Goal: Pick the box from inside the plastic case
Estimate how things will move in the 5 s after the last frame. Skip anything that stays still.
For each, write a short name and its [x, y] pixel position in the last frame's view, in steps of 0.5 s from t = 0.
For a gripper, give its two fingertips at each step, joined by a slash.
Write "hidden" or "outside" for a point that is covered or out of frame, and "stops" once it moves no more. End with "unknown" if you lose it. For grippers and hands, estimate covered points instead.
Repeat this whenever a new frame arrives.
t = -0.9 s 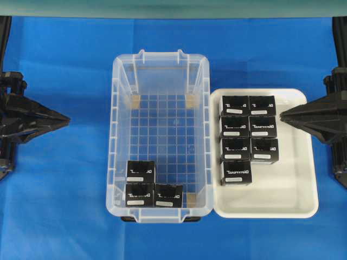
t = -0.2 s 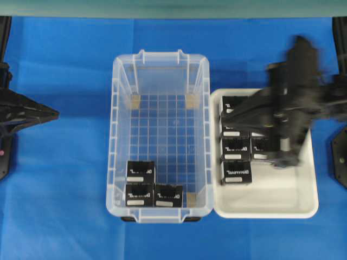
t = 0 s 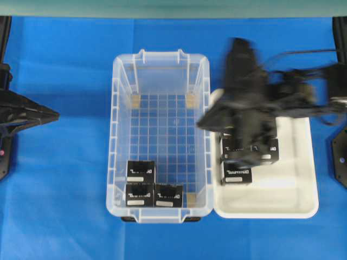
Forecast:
small black box: [141, 172] [141, 172] [141, 172] [141, 172] [141, 172] [141, 172] [141, 172] [142, 166] [143, 159] [143, 141] [162, 109]
small black box: [139, 195] [139, 195] [139, 195] [139, 195] [139, 195] [139, 195] [139, 195] [141, 192] [142, 187] stops
robot's left gripper: [45, 107]/[45, 107] [36, 96]/[36, 96] [37, 95]/[37, 95] [37, 95]/[37, 95] [37, 95]/[37, 95] [37, 95]/[37, 95] [37, 95]/[37, 95] [37, 95]/[37, 95] [37, 95]/[37, 95] [37, 95]/[37, 95] [33, 94]/[33, 94]
robot's right gripper: [198, 128]/[198, 128] [157, 139]/[157, 138] [145, 152]/[146, 150] [142, 167]/[143, 160] [138, 185]/[139, 150] [135, 189]/[136, 154] [137, 189]/[136, 155] [137, 183]/[137, 150] [142, 175]/[142, 143] [138, 167]/[138, 146] [146, 115]/[149, 92]

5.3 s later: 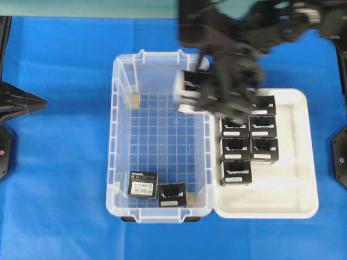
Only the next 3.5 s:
small black box: [194, 92] [260, 154] [274, 179] [270, 179] stops
small black box: [265, 151] [265, 151] [265, 151] hidden hidden hidden [272, 159] [272, 159]
robot's right gripper: [191, 110]/[190, 84] [270, 168]/[267, 141] [271, 194]/[269, 172] [263, 192]/[262, 170] [261, 191]/[260, 170] [260, 195]/[259, 163] [256, 181]/[255, 147] [261, 164]/[259, 127]

